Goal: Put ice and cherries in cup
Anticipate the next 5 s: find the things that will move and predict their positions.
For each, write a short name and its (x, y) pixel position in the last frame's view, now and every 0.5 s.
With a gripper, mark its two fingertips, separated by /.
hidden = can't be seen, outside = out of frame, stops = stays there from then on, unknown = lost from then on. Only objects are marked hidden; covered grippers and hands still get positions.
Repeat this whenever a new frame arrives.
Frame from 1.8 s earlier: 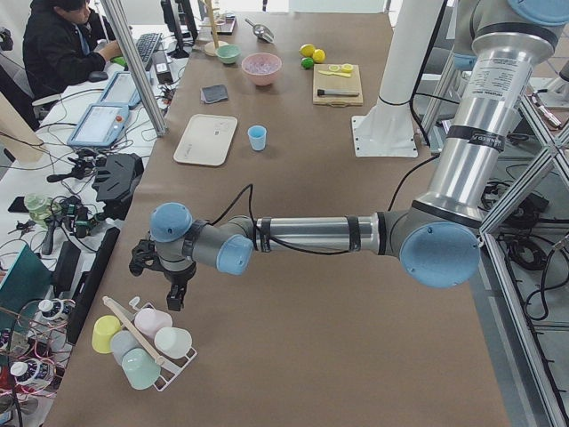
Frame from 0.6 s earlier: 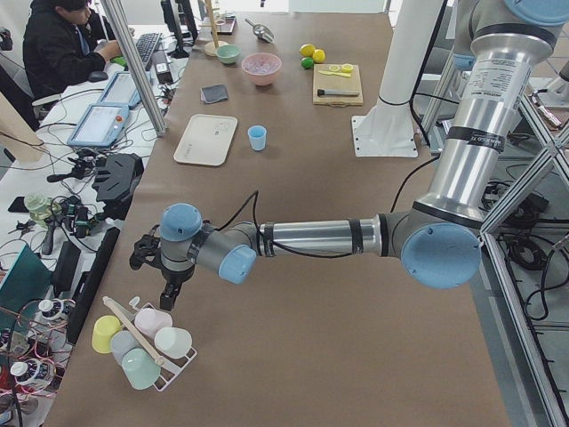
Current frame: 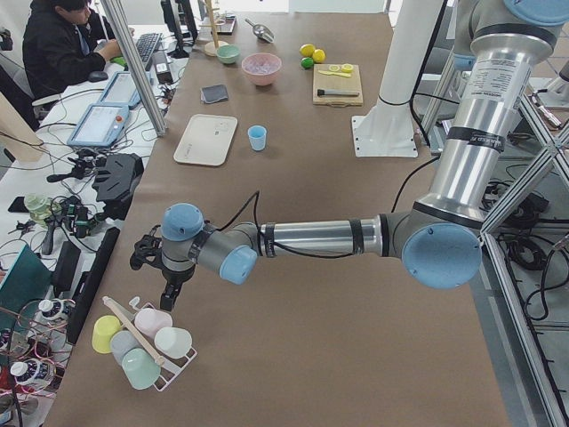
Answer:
robot's left gripper: (169, 306)/(182, 278) (166, 296)/(180, 268) (163, 288)/(178, 261) (161, 280)/(176, 254) (161, 276)/(176, 250) (159, 273)/(175, 247) (157, 266)/(174, 241) (157, 266)/(173, 241) (160, 269)/(176, 244) (162, 271)/(177, 246) (163, 273)/(179, 247)
robot's right gripper: (260, 2)/outside (261, 4)/outside (261, 4)/outside (260, 4)/outside (260, 4)/outside (257, 9)/(257, 1) (255, 34)/(255, 26) (254, 56)/(255, 46) (247, 66)/(251, 56) (245, 70)/(249, 60) (245, 71)/(248, 61)

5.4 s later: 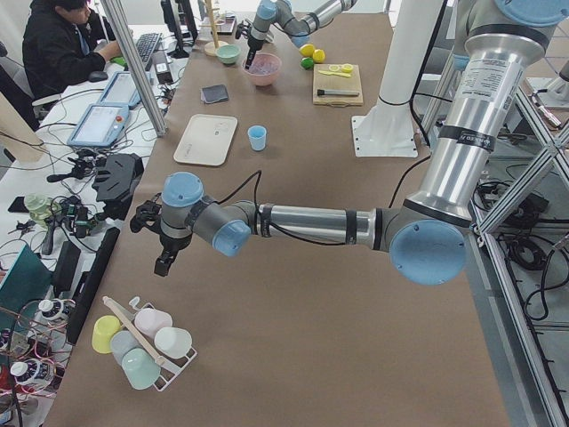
clear ice cube: (248, 68) (247, 64) (245, 59) (245, 58) (247, 72) (250, 84) (254, 95) (251, 106) (249, 116) (253, 122) (257, 129)
robot's right gripper: (246, 70)/(248, 64) (247, 68)/(248, 65) (245, 61)/(246, 58) (242, 55)/(243, 53) (243, 68)/(244, 65) (253, 86)/(252, 83) (256, 96)/(255, 93) (253, 106)/(252, 103) (251, 116)/(250, 112) (254, 124)/(252, 120) (257, 128)/(255, 123)

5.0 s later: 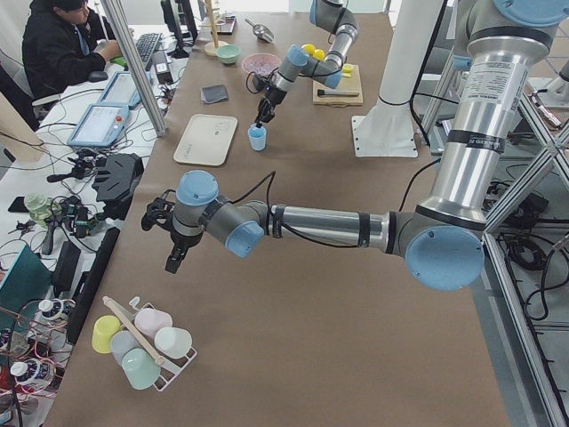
robot's left gripper: (173, 269)/(187, 244) (173, 269)/(187, 243) (171, 266)/(186, 241) (171, 264)/(185, 239) (170, 260)/(185, 235) (173, 261)/(188, 236) (180, 260)/(195, 235) stops
robot's right gripper: (257, 128)/(255, 123) (257, 124)/(253, 114) (250, 96)/(246, 89) (249, 60)/(248, 54) (253, 53)/(254, 45) (262, 61)/(263, 52) (266, 70)/(266, 62) (266, 72)/(266, 65) (266, 73)/(266, 67) (265, 73)/(265, 71) (261, 65)/(261, 63)

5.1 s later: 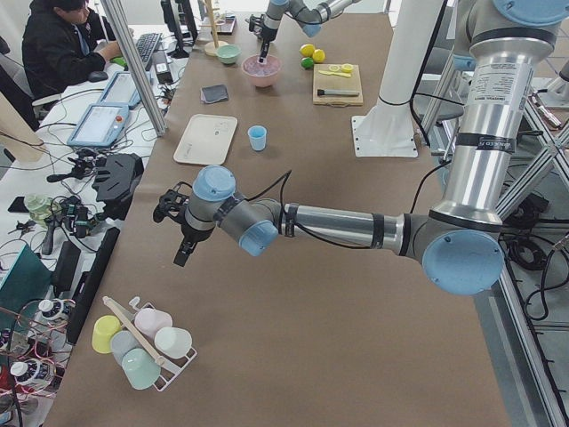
clear ice cube: (261, 61) (249, 57) (242, 60) (244, 79) (246, 96) (248, 110) (251, 120) (255, 127) hidden hidden hidden
robot's left gripper: (180, 262)/(195, 237) (180, 260)/(195, 235) (179, 257)/(194, 232) (179, 255)/(194, 230) (187, 258)/(201, 234) (191, 257)/(206, 234) (189, 252)/(204, 229) (188, 250)/(203, 227) (183, 240)/(199, 218) (176, 222)/(193, 201) (175, 207)/(190, 187)
robot's right gripper: (260, 62)/(260, 60) (250, 53)/(250, 51) (240, 60)/(239, 58) (243, 78)/(242, 77) (245, 95)/(244, 93) (246, 111)/(245, 108) (251, 122)/(250, 120) (255, 128)/(253, 126) (258, 130)/(255, 125) (251, 116)/(247, 108) (243, 63)/(240, 58)

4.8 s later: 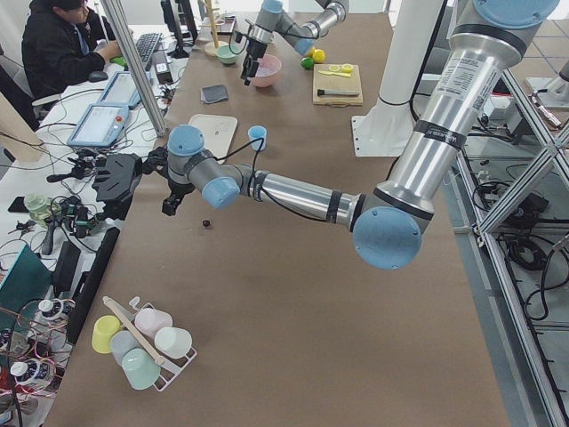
dark red cherry: (206, 223) (206, 223) (206, 223) (206, 223) (206, 223) (206, 223) (206, 223) (206, 223) (204, 216) (198, 189) (193, 163)
robot's left gripper: (172, 213)/(189, 192) (179, 202)/(194, 182) (181, 208)/(195, 190) (184, 220)/(196, 202) (193, 228)/(203, 210) (200, 228)/(209, 210) (201, 231)/(209, 217) (201, 230)/(208, 218) (203, 225)/(204, 223) (191, 205)/(192, 202) (192, 163)/(193, 161)
robot's right gripper: (245, 83)/(241, 78) (246, 39)/(243, 34) (252, 25)/(248, 19) (254, 19)/(250, 12) (255, 18)/(252, 11) (255, 18)/(252, 10) (255, 18)/(252, 10) (256, 17)/(253, 9) stops

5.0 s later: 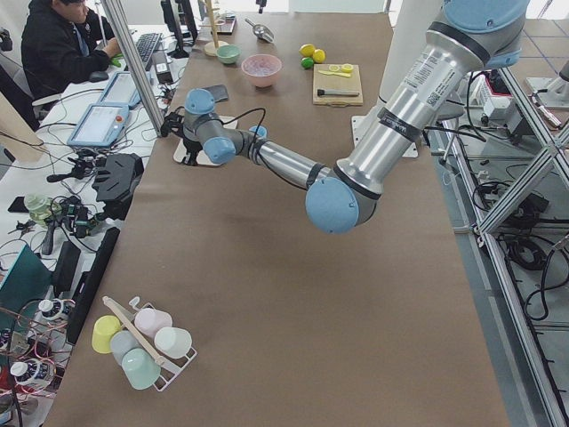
dark red cherry: (192, 164) (215, 147) (237, 131) hidden hidden hidden hidden hidden hidden hidden hidden
robot's left gripper: (191, 165)/(192, 163) (219, 128)/(220, 126) (243, 120)/(244, 118) (251, 127)/(252, 125) (253, 133)/(254, 131) (247, 135)/(256, 119) (226, 146)/(237, 129) (196, 177)/(208, 158) (183, 209)/(194, 186) (179, 234)/(187, 208) (177, 255)/(184, 227)

